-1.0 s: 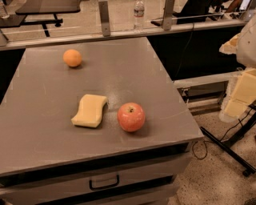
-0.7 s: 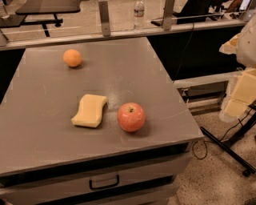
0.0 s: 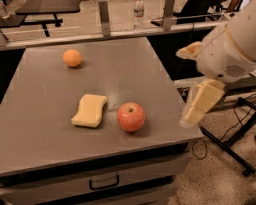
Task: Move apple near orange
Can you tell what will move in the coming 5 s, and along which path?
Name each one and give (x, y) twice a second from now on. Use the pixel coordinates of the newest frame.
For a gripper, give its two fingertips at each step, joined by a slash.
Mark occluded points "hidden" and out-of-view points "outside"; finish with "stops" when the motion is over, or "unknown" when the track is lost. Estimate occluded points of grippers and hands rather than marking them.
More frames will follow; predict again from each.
red apple: (131, 117) (131, 117) (131, 117) (131, 117) (131, 117) (130, 112) (128, 95) (121, 75) (103, 51) (91, 50) (91, 54)
robot gripper: (185, 125)/(177, 54) (154, 135)/(141, 62) (142, 141)/(126, 74) (135, 143)/(121, 85) (130, 137)/(121, 97) (126, 127)/(120, 99) (123, 109)/(118, 83) (114, 88)/(111, 63) (94, 61)/(95, 37) (82, 58)/(85, 37) (81, 62)/(85, 42)

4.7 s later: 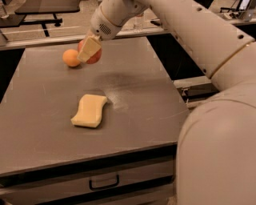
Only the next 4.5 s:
red apple: (90, 52) (91, 55) (92, 56) (97, 54) (99, 53) (100, 54) (98, 55) stops
robot gripper: (80, 60)/(84, 40) (82, 63)/(86, 44) (82, 64)/(86, 45) (87, 61)/(92, 44) (91, 61)/(94, 44) (92, 61)/(95, 45) (90, 62)/(94, 46) (88, 67)/(94, 45) (92, 69)/(99, 43) (97, 69)/(104, 42)

